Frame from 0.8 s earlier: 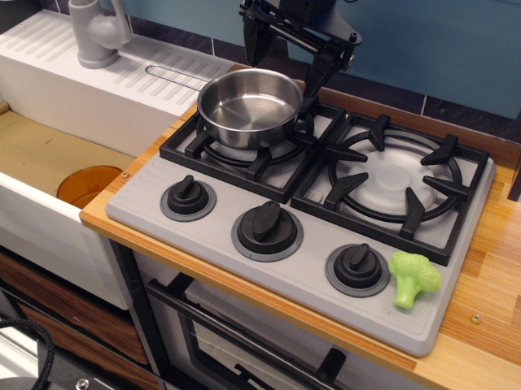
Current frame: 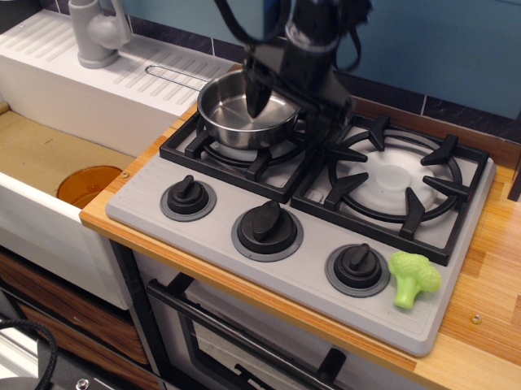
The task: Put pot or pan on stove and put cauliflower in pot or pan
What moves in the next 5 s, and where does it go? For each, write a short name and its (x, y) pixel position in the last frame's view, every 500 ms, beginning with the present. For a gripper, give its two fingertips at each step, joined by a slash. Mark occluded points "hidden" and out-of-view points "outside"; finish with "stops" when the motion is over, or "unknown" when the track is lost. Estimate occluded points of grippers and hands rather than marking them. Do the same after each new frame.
steel pot with wire handle: (247, 107) (253, 113) (264, 117) (264, 71) (292, 43) (361, 42) (398, 70) (409, 106) (401, 145) (397, 162) (397, 162)
black robot gripper: (253, 116)/(312, 149) (276, 132)/(310, 162) (296, 140)/(309, 154) (301, 88)/(312, 110) (332, 57)/(343, 84) (401, 59)/(414, 87) (436, 97)/(450, 121) (445, 138)/(459, 154) (433, 159)/(455, 180) (412, 155)/(464, 192) (408, 134)/(470, 178)

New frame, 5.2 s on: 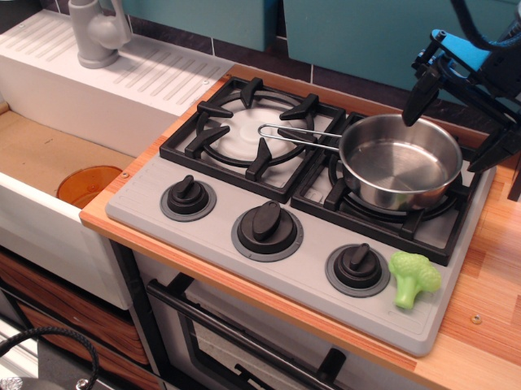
green toy cauliflower: (414, 277) (414, 277) (414, 277) (414, 277) (414, 278) (419, 282) (428, 289) (431, 266) (463, 188) (424, 134) (402, 144)
black robot gripper: (408, 124)/(471, 171) (397, 149)/(461, 194) (406, 198)/(476, 240) (393, 238)/(463, 280) (382, 264)/(451, 303) (380, 278)/(445, 312) (392, 284)/(442, 314) (391, 262)/(444, 293) (422, 184)/(480, 216) (389, 136)/(442, 161) (370, 129)/(436, 158)

